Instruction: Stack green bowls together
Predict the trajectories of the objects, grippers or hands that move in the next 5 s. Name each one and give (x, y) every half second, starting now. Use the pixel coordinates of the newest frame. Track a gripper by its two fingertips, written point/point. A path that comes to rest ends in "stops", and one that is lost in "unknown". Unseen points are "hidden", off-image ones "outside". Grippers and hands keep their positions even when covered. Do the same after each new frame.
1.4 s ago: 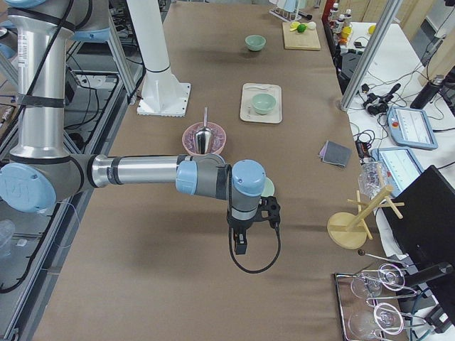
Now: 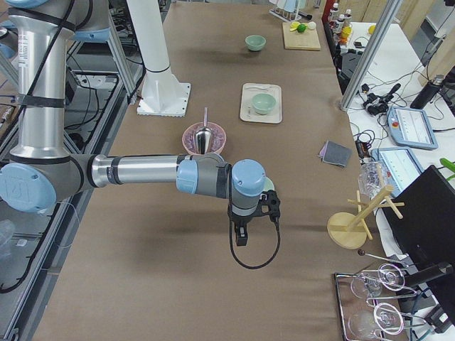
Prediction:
green bowl: (260, 189) (260, 189) (260, 189) (260, 189) (261, 188) (262, 184) (263, 176) (271, 135) (271, 108) (264, 97) (264, 99)
robot's right gripper: (237, 214)/(239, 240) (239, 205)/(242, 230) (251, 198)/(251, 219) (257, 195)/(257, 214) (256, 196)/(256, 213) (255, 203)/(255, 208) (261, 190)/(261, 191) (271, 139)/(271, 140) (266, 108)/(266, 108) (263, 100)/(262, 101) (261, 101)/(261, 102)

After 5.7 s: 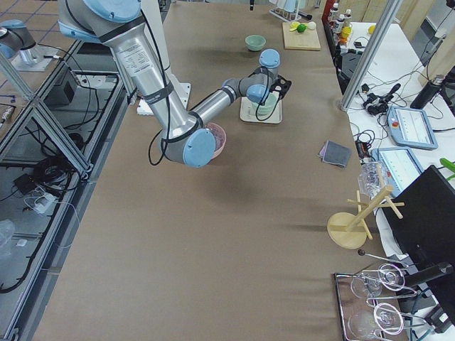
green bowl: (255, 43) (255, 43) (256, 43) (259, 44) (261, 45) (262, 57) (261, 79) (261, 93) (263, 92) stops
robot's left gripper: (250, 7)/(249, 11) (253, 22)/(253, 27) (253, 34)/(253, 38) (253, 38)/(253, 40) (254, 40)/(254, 41) (261, 53)/(262, 53) (260, 77)/(260, 77) (254, 90)/(254, 90) (255, 90)/(256, 90) (259, 87)/(259, 88) (263, 85)/(263, 85)
robot's right gripper: (269, 94)/(263, 104) (275, 109)/(266, 124) (273, 138)/(268, 156) (273, 148)/(268, 167) (273, 154)/(268, 173) (266, 172)/(263, 193) (256, 191)/(254, 213) (253, 195)/(251, 217) stops

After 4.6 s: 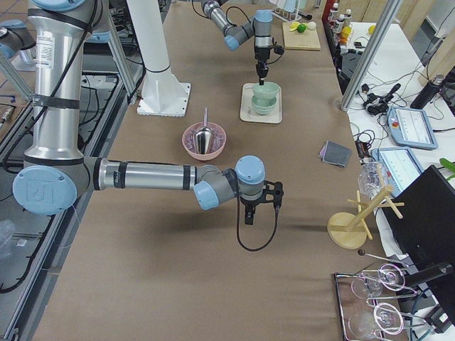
robot's left gripper: (259, 87)/(260, 87) (263, 85)/(263, 85) (263, 85)/(266, 87) (263, 72)/(268, 76) (259, 37)/(258, 43) (257, 9)/(253, 16) (253, 0)/(248, 7) stops
robot's right gripper: (253, 198)/(251, 220) (253, 198)/(251, 220) (253, 197)/(251, 219) (254, 197)/(252, 219) (253, 200)/(252, 223) (255, 205)/(256, 228) (255, 206)/(256, 229) stops

